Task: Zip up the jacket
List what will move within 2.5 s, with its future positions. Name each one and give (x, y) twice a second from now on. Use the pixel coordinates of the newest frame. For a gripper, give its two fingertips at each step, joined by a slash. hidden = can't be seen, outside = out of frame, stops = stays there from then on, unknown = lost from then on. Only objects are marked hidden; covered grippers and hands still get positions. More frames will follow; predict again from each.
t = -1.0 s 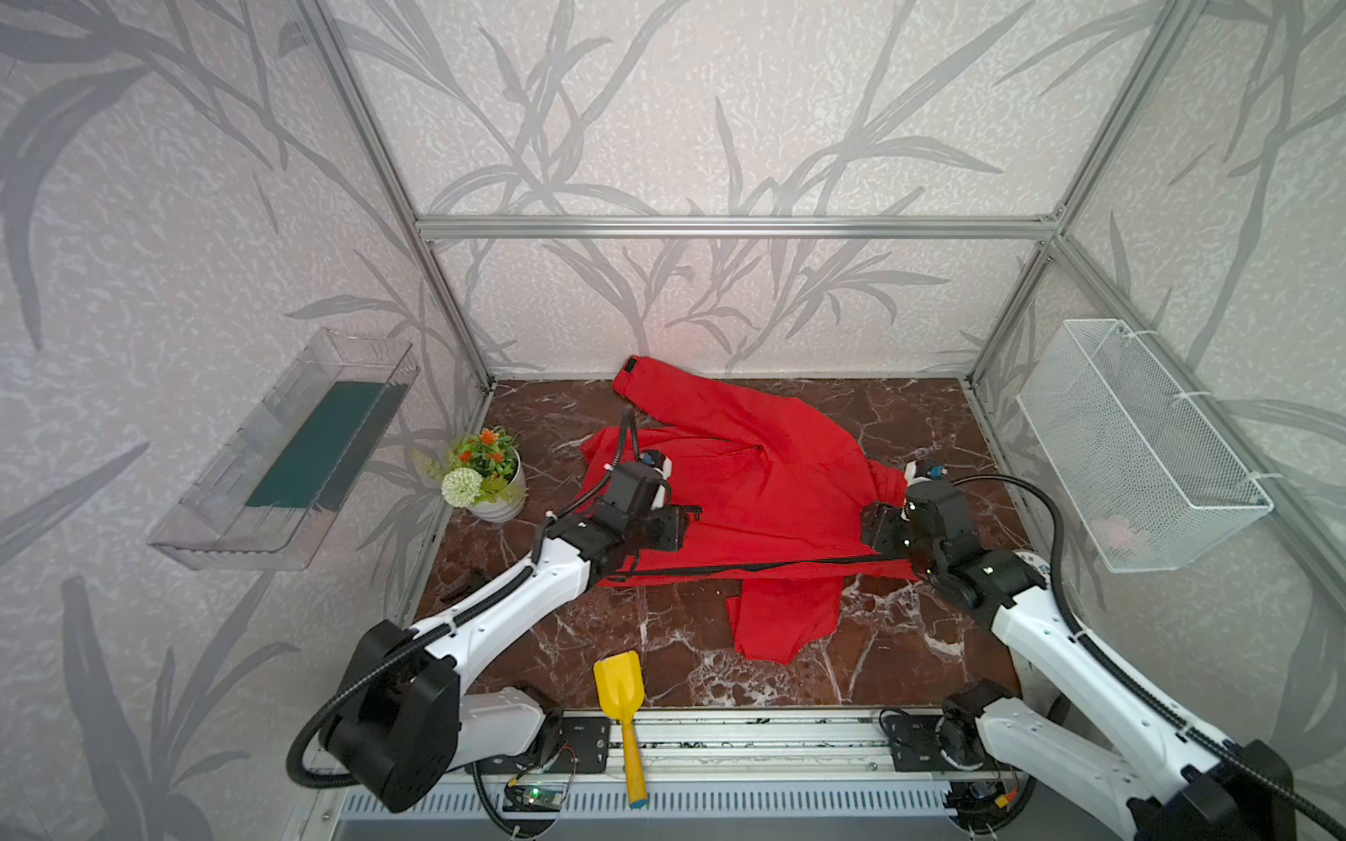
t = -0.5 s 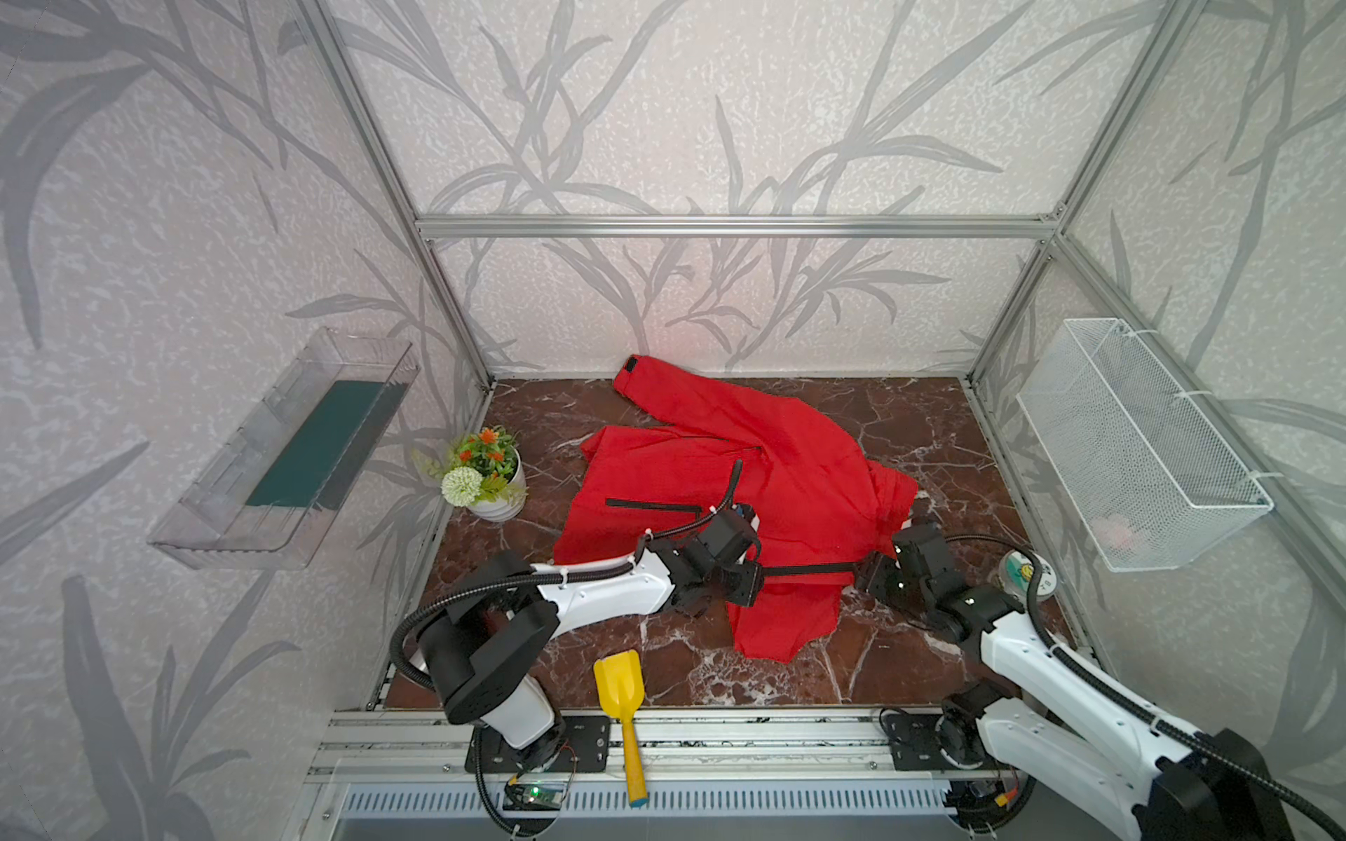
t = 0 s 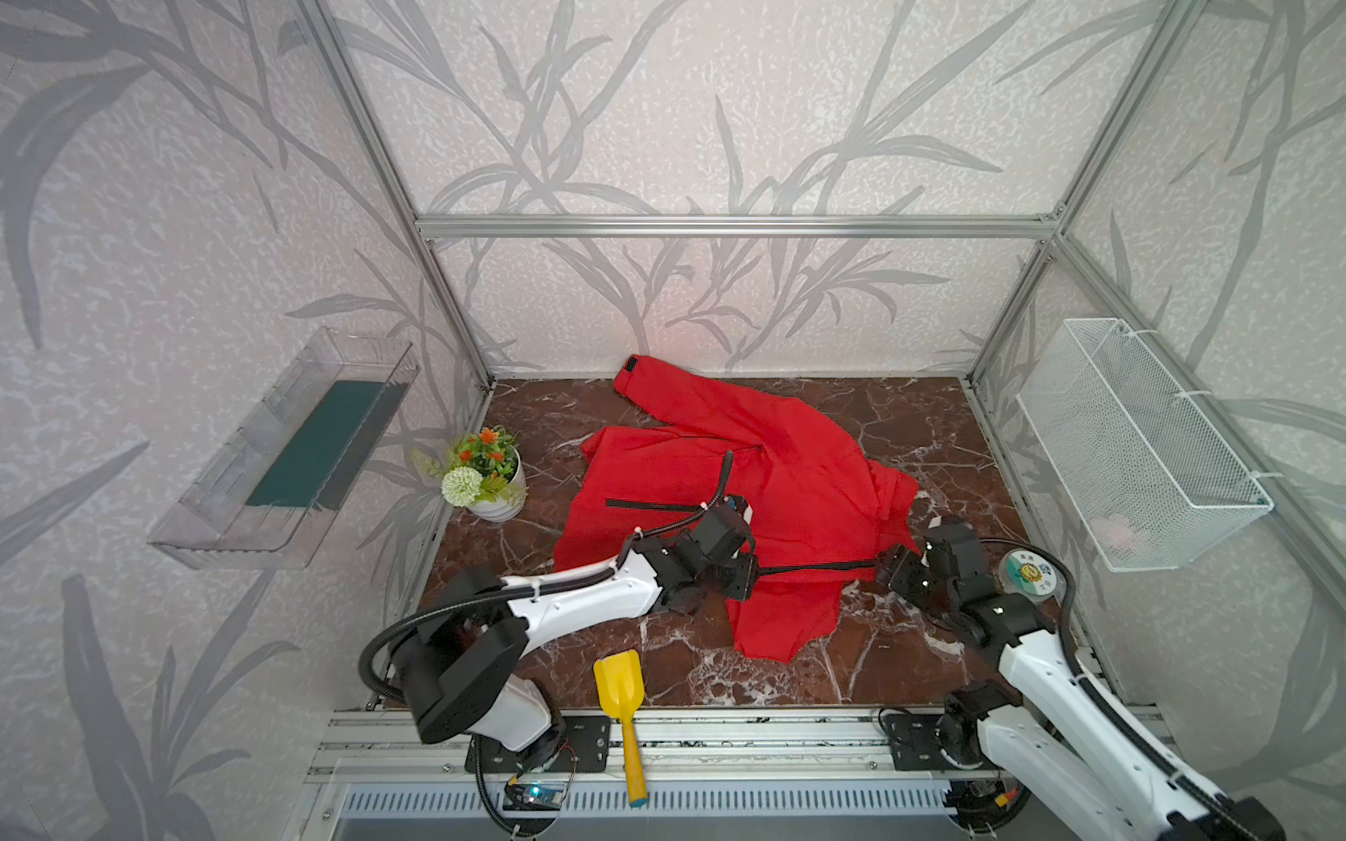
left gripper: (757, 570)/(751, 578) (642, 505)/(637, 517) (604, 511)/(599, 532) (598, 507)/(573, 522) (593, 503)/(547, 512) (589, 500)/(526, 505)
right gripper: (879, 576)/(885, 559) (909, 549)/(917, 521) (911, 547)/(919, 526) (893, 538)/(900, 517) (876, 529)/(882, 508) (862, 521)/(867, 500)

